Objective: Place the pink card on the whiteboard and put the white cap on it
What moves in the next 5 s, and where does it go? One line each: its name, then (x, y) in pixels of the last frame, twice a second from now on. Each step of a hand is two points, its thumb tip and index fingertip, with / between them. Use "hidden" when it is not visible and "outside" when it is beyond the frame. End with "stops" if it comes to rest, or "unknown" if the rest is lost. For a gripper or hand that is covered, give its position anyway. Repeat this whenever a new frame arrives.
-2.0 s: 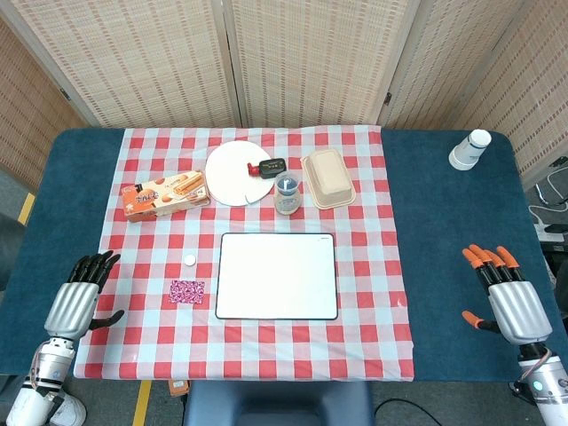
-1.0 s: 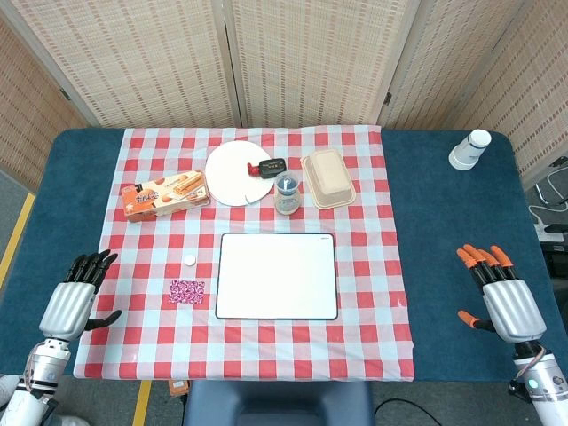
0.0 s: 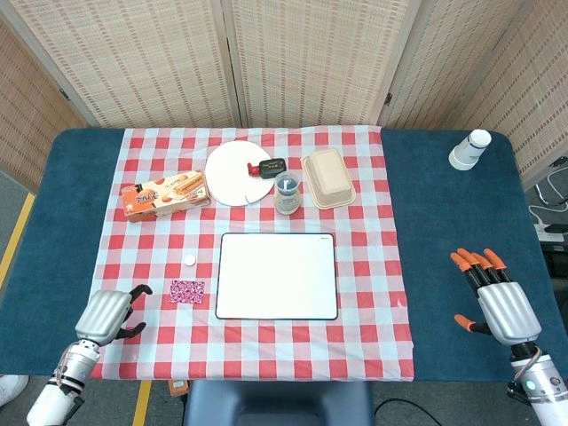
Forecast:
left robot hand: (145, 324)/(151, 293) (164, 318)/(167, 287) (178, 313)/(182, 282) (182, 309)/(185, 279) (184, 309)/(188, 281) (184, 308)/(189, 280) (183, 306)/(188, 278) (183, 304)/(187, 276) (183, 305)/(187, 278) stops

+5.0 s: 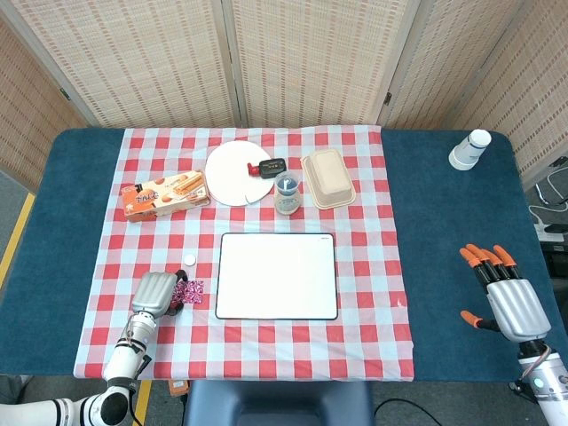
pink patterned card: (186, 292) (187, 291) (198, 286) (228, 278) (258, 276) (274, 272) stops
left robot hand: (182, 304)/(186, 280) (182, 301)/(185, 278) (192, 297)/(196, 274) (221, 290)/(226, 266) (251, 287)/(257, 263) (269, 284)/(273, 259) (267, 283)/(273, 251) (209, 271)/(213, 246) (191, 269)/(194, 249) (189, 269)/(191, 251) (189, 268)/(191, 252)

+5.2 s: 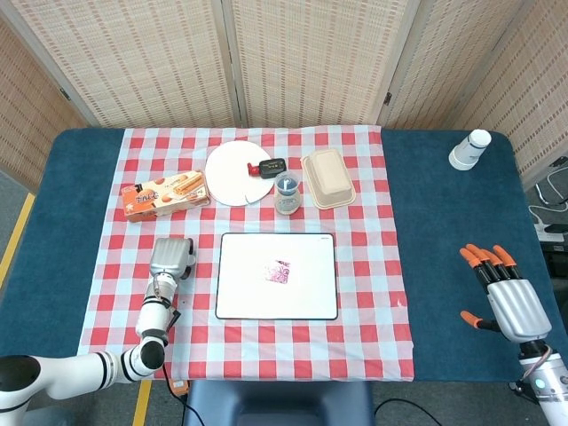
small white cap: (190, 260) (193, 258) (220, 259) (262, 268) (272, 268) stops
left robot hand: (189, 267)/(191, 253) (193, 265)/(194, 251) (220, 266)/(222, 252) (261, 275)/(265, 260) (271, 276)/(275, 261) (272, 276)/(276, 261) (266, 273)/(271, 250) (219, 258)/(221, 233) (156, 270)/(150, 231) (111, 298)/(98, 241) (109, 312)/(97, 255)

